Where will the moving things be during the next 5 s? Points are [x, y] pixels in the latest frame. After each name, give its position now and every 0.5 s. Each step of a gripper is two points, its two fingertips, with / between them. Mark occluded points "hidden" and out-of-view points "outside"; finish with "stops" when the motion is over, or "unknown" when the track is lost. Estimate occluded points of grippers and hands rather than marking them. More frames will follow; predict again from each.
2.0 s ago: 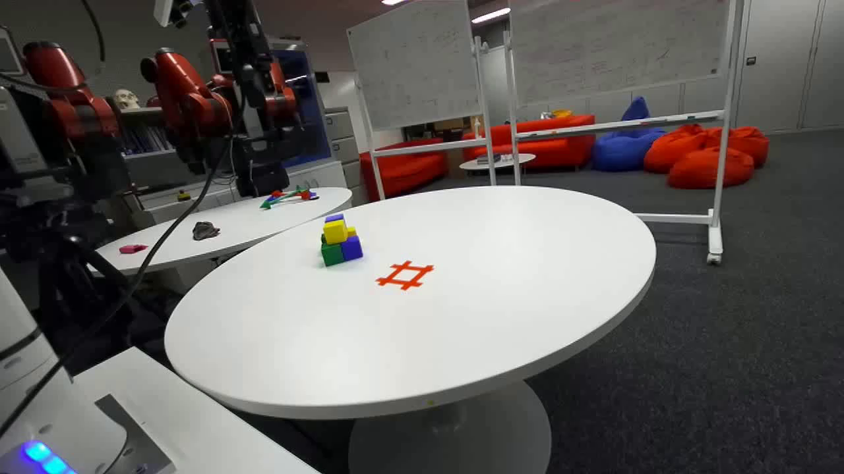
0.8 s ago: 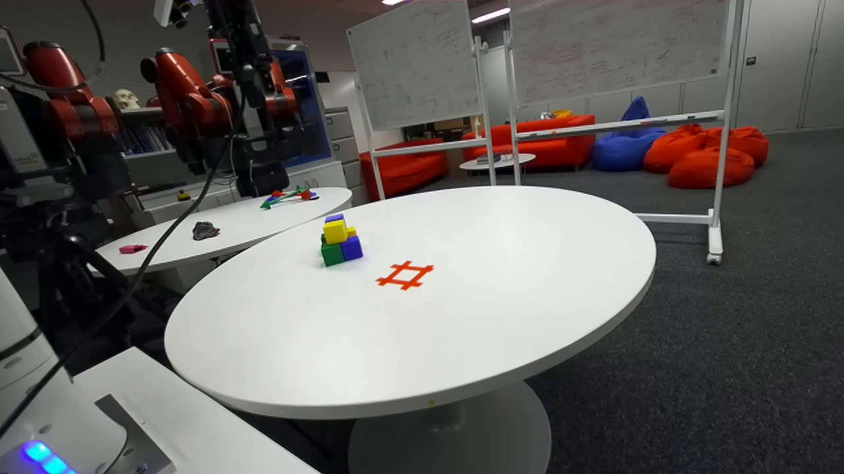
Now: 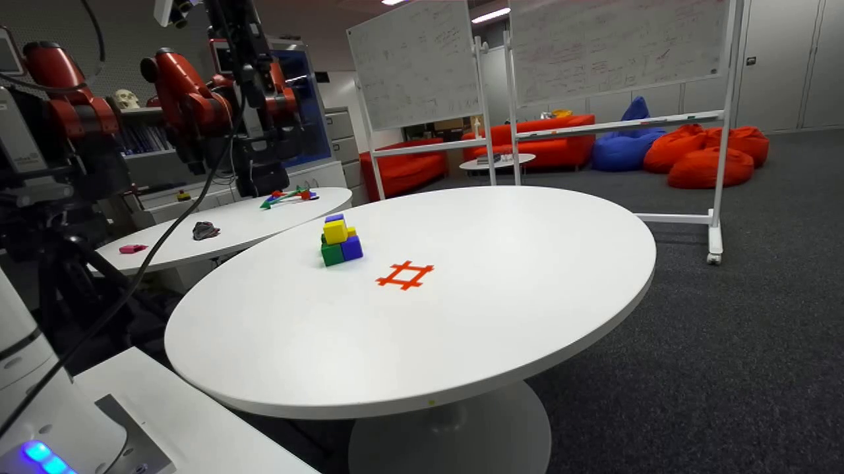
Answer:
gripper: [275, 96]/[260, 107] [275, 96]/[260, 107] [275, 96]/[260, 107] [275, 96]/[260, 107] [275, 96]/[260, 107] [294, 90]/[273, 97] [319, 96]/[292, 99] [326, 108]/[300, 109] [326, 107]/[300, 109] [329, 117]/[303, 118] [339, 152]/[312, 151]

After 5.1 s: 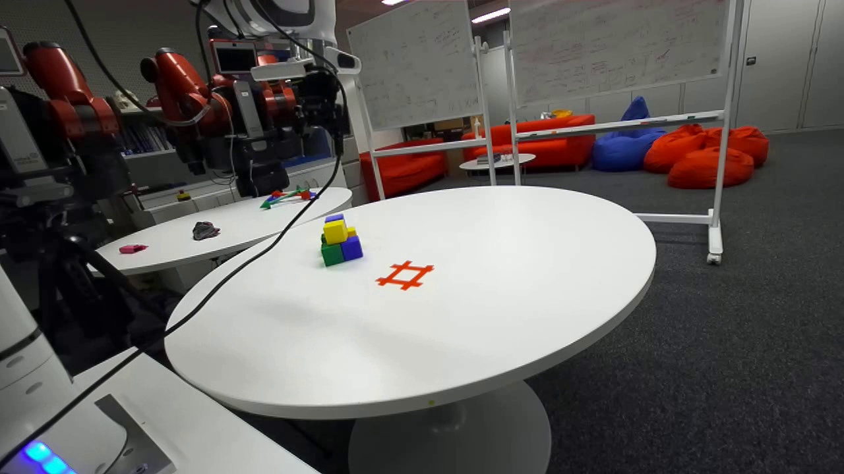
gripper: [339, 158]/[311, 156] [334, 170]/[300, 165] [334, 171]/[300, 167] [349, 178]/[314, 179] [356, 189]/[323, 192] [358, 191]/[325, 194] [359, 197]/[326, 200] [359, 204]/[327, 207] [357, 213]/[325, 214] [357, 214]/[325, 215] [351, 226]/[318, 227]

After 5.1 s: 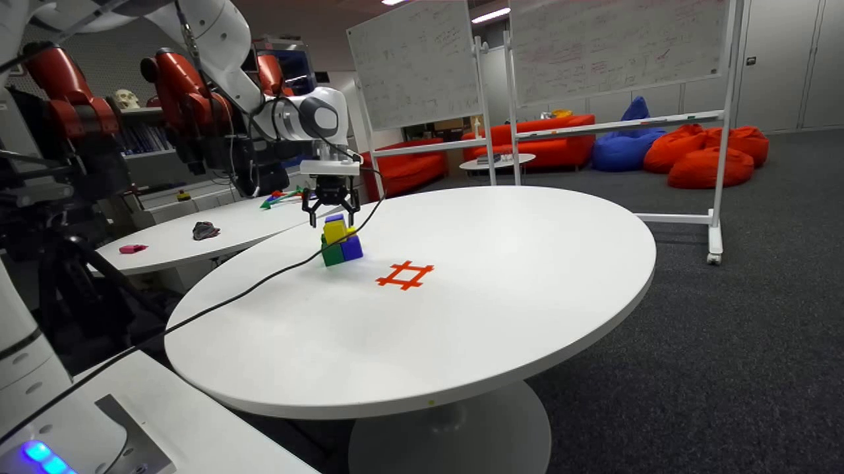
gripper: [350, 227]/[317, 227] [350, 228]/[317, 228] [352, 227]/[319, 229] [352, 227]/[319, 229] [352, 230]/[319, 232] [353, 238]/[320, 239] [356, 236]/[323, 238] [358, 235]/[327, 239] stops

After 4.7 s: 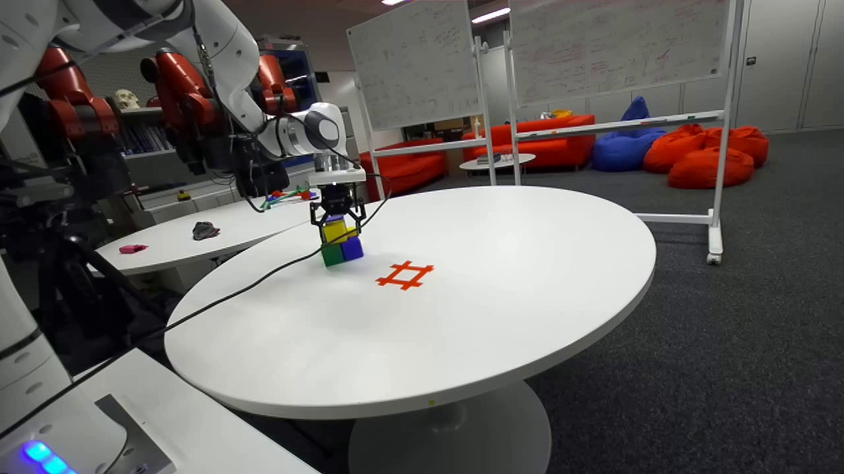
yellow cube: [335, 232] [340, 230] [340, 230] [340, 230] [346, 230] [353, 229] [358, 229] [357, 227] [353, 224] [353, 222] [360, 211]
gripper: [358, 235]/[327, 240] [353, 239]/[334, 241] [353, 239]/[334, 241] [353, 239]/[334, 241] [360, 239]/[340, 241] [367, 238]/[348, 240] [373, 237]/[353, 238] [372, 236]/[352, 237] [369, 232]/[350, 233] [368, 231]/[349, 232] [375, 220]/[357, 221]

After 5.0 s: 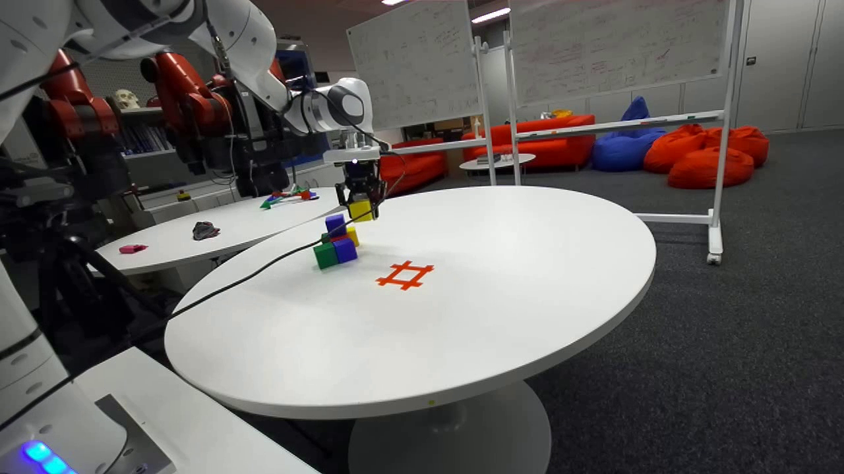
yellow cube: [360, 211] [364, 197] [364, 195] [364, 195] [364, 195] [372, 199] [385, 203] [397, 207] [399, 208] [402, 211] [411, 216]
gripper: [375, 220]/[357, 221] [379, 206]/[360, 207] [379, 204]/[360, 206] [379, 205]/[360, 206] [379, 205]/[360, 206] [380, 206]/[361, 208] [400, 213]/[381, 214] [413, 218]/[394, 217] [412, 219]/[394, 218] [414, 222]/[395, 222] [423, 227]/[404, 225]

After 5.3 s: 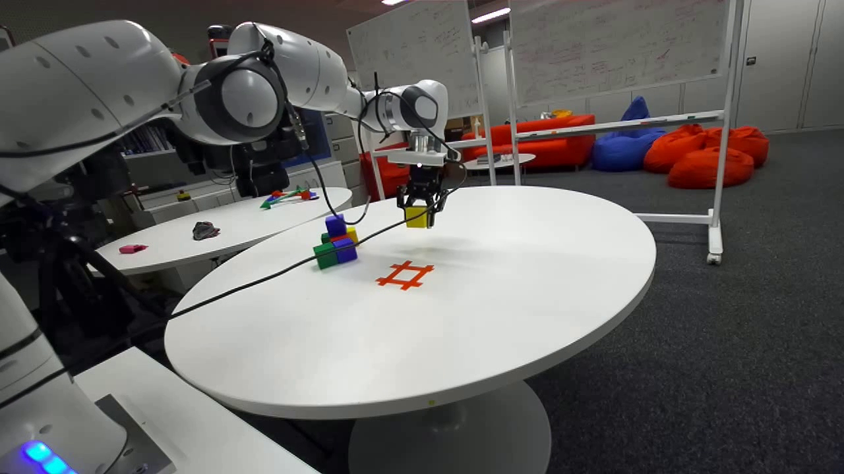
yellow cube: [417, 217] [418, 218] [419, 219] [417, 219] [414, 220] [406, 225] [392, 231] [379, 238] [377, 241] [375, 248] [372, 257]
gripper: [429, 229]/[410, 227] [432, 231]/[413, 228] [431, 231]/[412, 228] [428, 230]/[410, 228] [428, 231]/[410, 229] [420, 235]/[401, 234] [406, 243]/[387, 241] [394, 250]/[374, 248] [392, 251]/[372, 251] [392, 253]/[371, 253] [389, 269]/[369, 268]

